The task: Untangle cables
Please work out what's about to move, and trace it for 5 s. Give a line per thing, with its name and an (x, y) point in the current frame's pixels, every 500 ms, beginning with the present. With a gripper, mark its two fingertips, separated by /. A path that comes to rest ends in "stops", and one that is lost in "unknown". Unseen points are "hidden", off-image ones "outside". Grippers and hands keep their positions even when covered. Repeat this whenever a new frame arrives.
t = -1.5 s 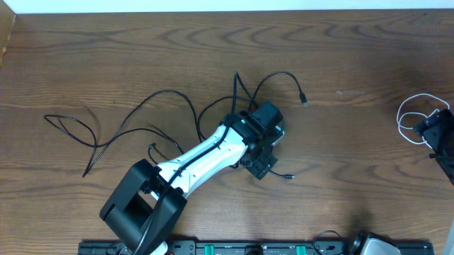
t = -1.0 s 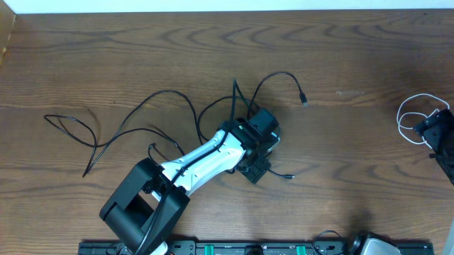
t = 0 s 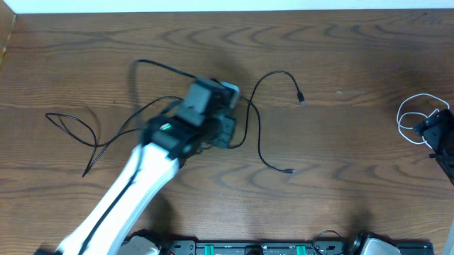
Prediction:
long black cable: (147, 132) (147, 132) (147, 132) (147, 132) (147, 132) (147, 132) (147, 132) (147, 132) (130, 110) (88, 118) (83, 113)
robot's left gripper: (226, 124)/(227, 124) (125, 103)/(126, 103) (107, 136)/(118, 124) (121, 147)/(132, 136) (124, 135)/(125, 134) (67, 98)/(84, 79) (45, 115)/(62, 93) (70, 116)/(71, 114) (28, 71)/(29, 69) outside outside

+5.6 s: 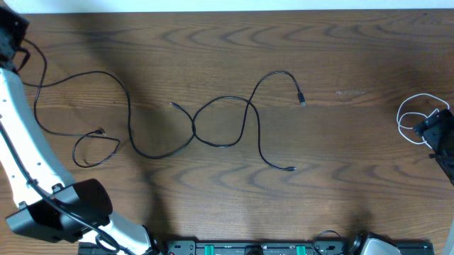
long black cable: (85, 110) (93, 108) (100, 106) (105, 105) (106, 104) (106, 104) (107, 98) (90, 85) (94, 99) (91, 102) (89, 102)
robot's left gripper: (8, 26)/(9, 25) outside (48, 54)/(67, 26) (49, 72)/(71, 44) (67, 111)/(91, 83) (80, 123)/(103, 100) (90, 102)/(91, 101) outside (64, 91)/(81, 64) (74, 72)/(95, 42) (143, 121)/(177, 111)

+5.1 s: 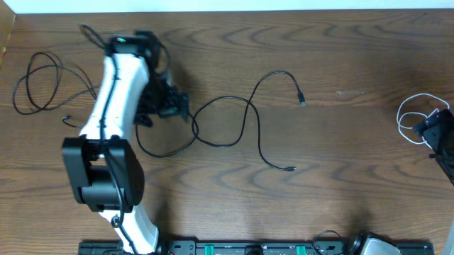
long black cable: (89, 102) (89, 102) (89, 102) (88, 101) (83, 97) (81, 95) (75, 82) (78, 75) (85, 71) (89, 69) (89, 69)
short black USB cable: (246, 118) (246, 118) (246, 118) (243, 117) (239, 112) stops
robot's left gripper: (151, 125)/(185, 120) (177, 138)/(205, 146) (175, 139)/(195, 147) (180, 143)/(181, 144) (189, 101)/(190, 102) (202, 91)/(203, 91) (161, 44)/(163, 44) outside (93, 44)/(122, 27) (39, 101)/(61, 73) (67, 130)/(83, 101)

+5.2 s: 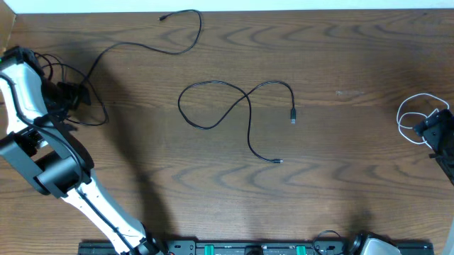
long black cable: (89, 69) (88, 66) (84, 57) (89, 62) stops
robot's left gripper: (77, 128)/(89, 105) (78, 89)/(79, 88) (25, 5)/outside (58, 67)/(80, 43) (96, 59)/(119, 44) (157, 48)/(186, 47) (176, 57)/(177, 57) (178, 60)/(179, 59) (179, 52)/(180, 52) (148, 49)/(149, 49) (90, 48)/(92, 48)

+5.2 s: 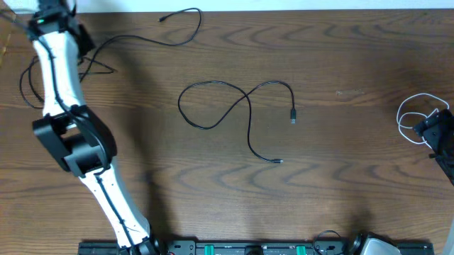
long black cable: (89, 59) (89, 59) (89, 59) (89, 59) (90, 54) (91, 48) (101, 45) (109, 45) (104, 48) (101, 52) (98, 56)
robot's left gripper: (73, 52)/(75, 51) (29, 109)/(30, 108) (56, 114)/(57, 113) (55, 110)/(56, 109) (58, 90)/(59, 90) (67, 86)/(88, 73) (32, 51)/(58, 29) (135, 72)/(161, 56) (102, 79)/(132, 67) (49, 122)/(66, 96) (46, 142)/(67, 118)

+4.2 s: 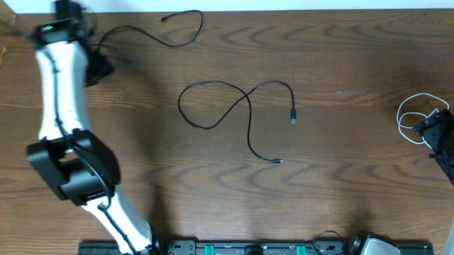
long black cable: (102, 50) (100, 54) (97, 58) (96, 59) (96, 59) (96, 59) (93, 60) stops
robot's left gripper: (69, 94)/(97, 77) (57, 124)/(70, 97) (50, 139)/(68, 117) (75, 102)/(77, 99) (92, 111)/(105, 95) (94, 93)/(95, 92) (35, 63)/(38, 59) (35, 87)/(57, 64) (37, 69)/(61, 43) (117, 75)/(143, 51) (158, 90)/(191, 79)

